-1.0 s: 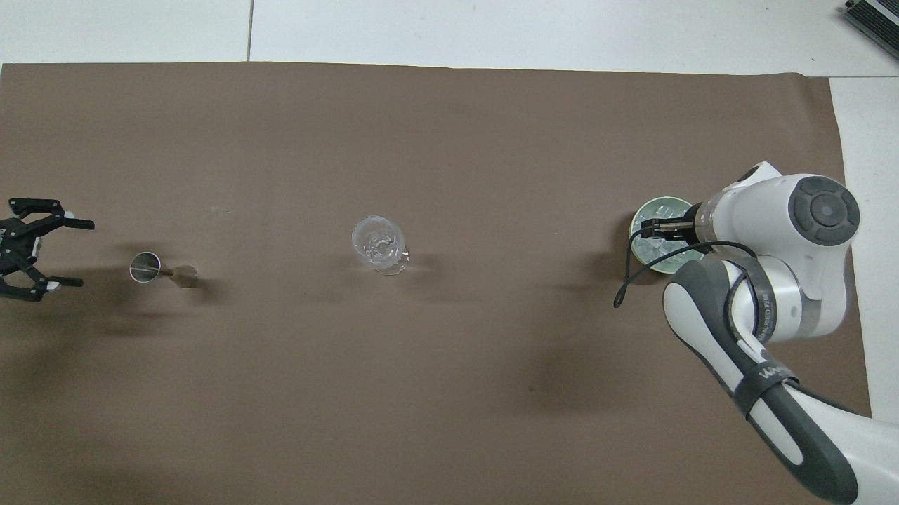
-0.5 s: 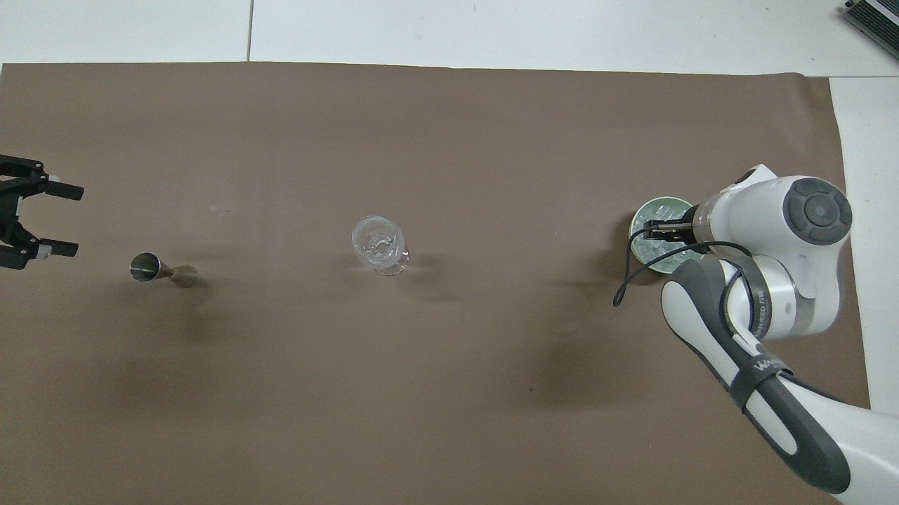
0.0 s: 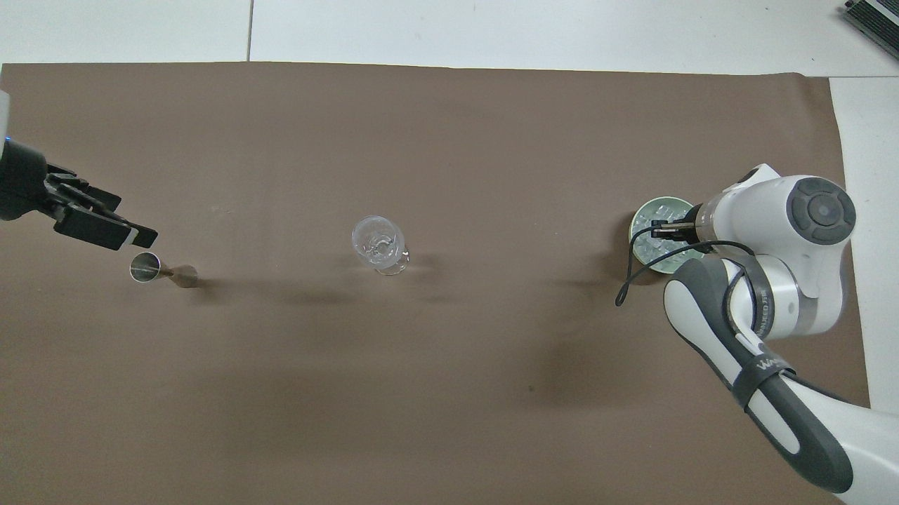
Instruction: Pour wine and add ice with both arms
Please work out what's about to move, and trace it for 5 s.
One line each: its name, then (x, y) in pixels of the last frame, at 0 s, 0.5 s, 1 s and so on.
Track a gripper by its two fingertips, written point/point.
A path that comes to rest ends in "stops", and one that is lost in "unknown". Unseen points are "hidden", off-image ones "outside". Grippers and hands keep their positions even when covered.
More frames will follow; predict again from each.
robot's left gripper: (144, 238)/(114, 204) (150, 236)/(78, 226) (128, 240)/(42, 239) (113, 245)/(25, 247) (117, 244)/(32, 246) (108, 216)/(26, 221) (110, 216)/(29, 221) (87, 216)/(1, 219) stops
robot's right gripper: (675, 233)/(661, 233) (682, 198)/(667, 198) (661, 181)/(643, 181) (547, 200)/(527, 199) (459, 231)/(438, 229) (393, 235)/(374, 232) (382, 227)/(363, 225) (383, 233)/(365, 231) (383, 238)/(363, 235) (386, 238)/(358, 234) (469, 209)/(410, 198)

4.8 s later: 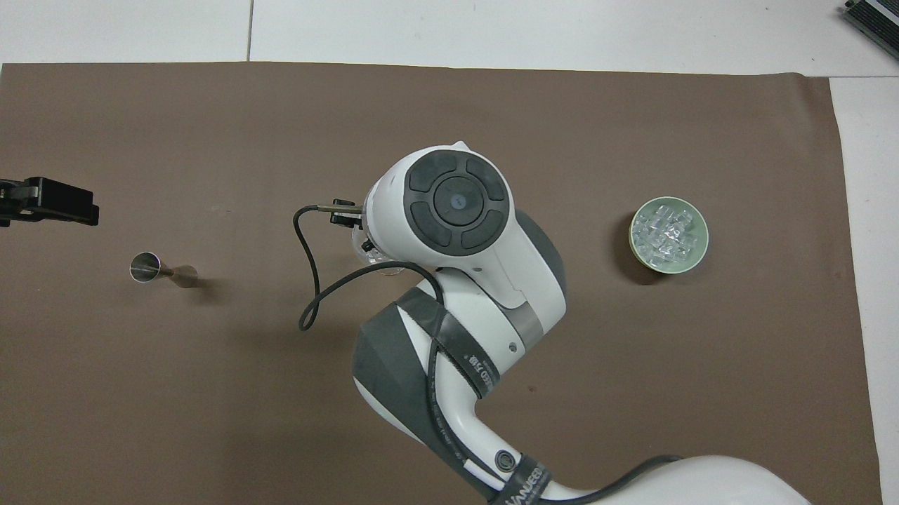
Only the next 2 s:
robot's right gripper: (422, 218)/(380, 210) (566, 216)/(498, 207) (715, 235)/(637, 240) (750, 240)/(672, 244) (765, 224)/(689, 233)

